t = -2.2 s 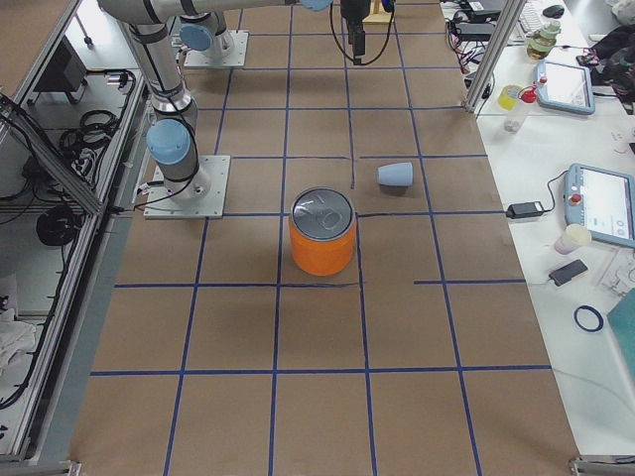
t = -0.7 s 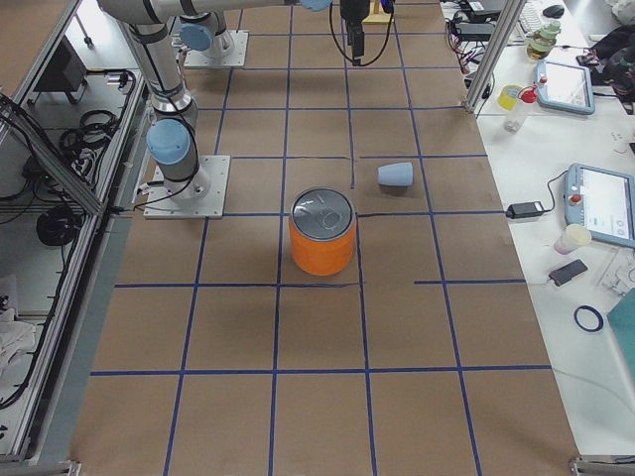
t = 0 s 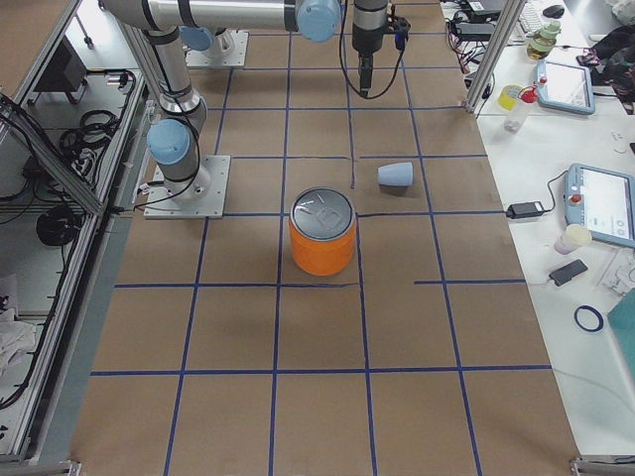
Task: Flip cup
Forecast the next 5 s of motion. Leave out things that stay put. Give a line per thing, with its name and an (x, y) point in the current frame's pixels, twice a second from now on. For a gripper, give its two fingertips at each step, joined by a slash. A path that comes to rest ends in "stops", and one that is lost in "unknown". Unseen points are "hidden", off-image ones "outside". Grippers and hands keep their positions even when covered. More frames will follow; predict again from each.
light blue cup: (396, 175) (396, 175) (396, 175) (396, 175) (397, 167) (398, 159) (396, 147) (382, 118) (369, 90) (362, 85) (357, 89)
robot's right gripper: (365, 84)/(364, 105) (382, 124)/(382, 145) (388, 149)/(389, 169) (392, 163)/(394, 183) (394, 168)/(395, 188) (395, 170)/(396, 187) (395, 145)/(399, 162) (377, 101)/(387, 115) (361, 84)/(377, 91) (353, 88)/(371, 89) (347, 94)/(366, 92)

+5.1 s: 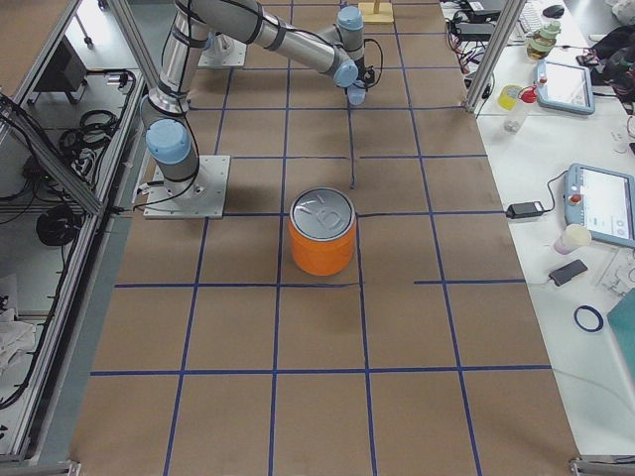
robot's left gripper: outside outside/(337, 0) outside/(337, 0) outside/(337, 3) (338, 3)/(339, 12) (346, 28)/(347, 35) (355, 49)/(356, 52) (357, 63)/(358, 63) (355, 70)/(355, 67) (355, 78)/(356, 72) (354, 83)/(356, 77)
robot's right gripper: (347, 95)/(366, 93) (348, 96)/(366, 94) (346, 93)/(368, 91) (345, 76)/(369, 74) (341, 58)/(367, 60) (325, 61)/(347, 73) (328, 58)/(336, 76) (332, 56)/(334, 76) stops

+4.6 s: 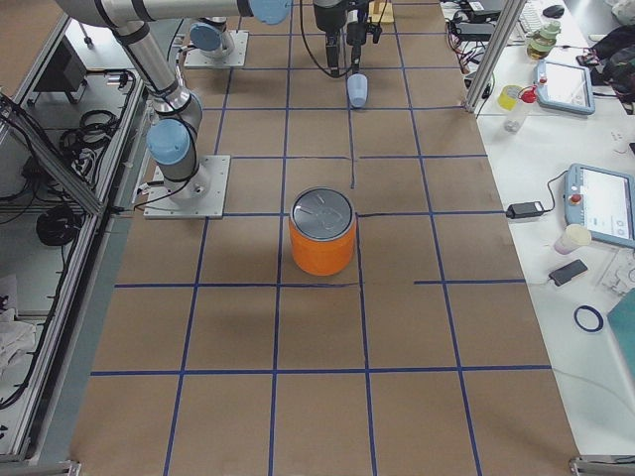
light blue cup: (357, 90) (357, 91) (358, 89) (362, 83) (366, 76) (368, 54) (371, 37) (376, 27) (378, 28) stops
robot's left gripper: (355, 79)/(356, 73) (354, 83)/(356, 77) (354, 86)/(356, 81) (356, 83)/(356, 82) (365, 74)/(365, 73) (369, 57)/(370, 57) (366, 29)/(366, 30) (368, 24)/(367, 25) (370, 29)/(369, 29) stops

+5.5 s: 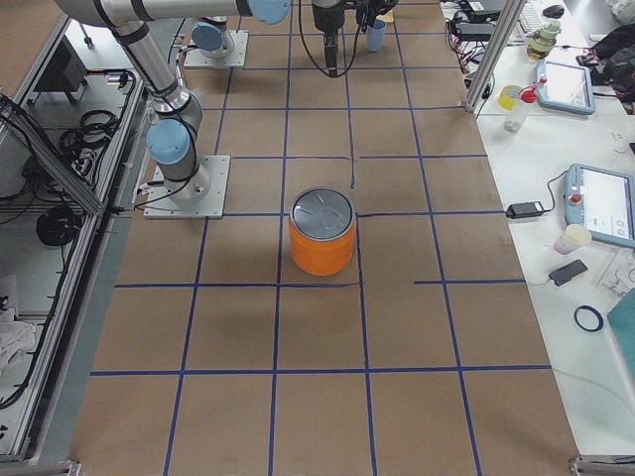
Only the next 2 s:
robot's left gripper: (368, 31)/(365, 33) (374, 20)/(362, 31) (369, 6)/(359, 18) outside outside

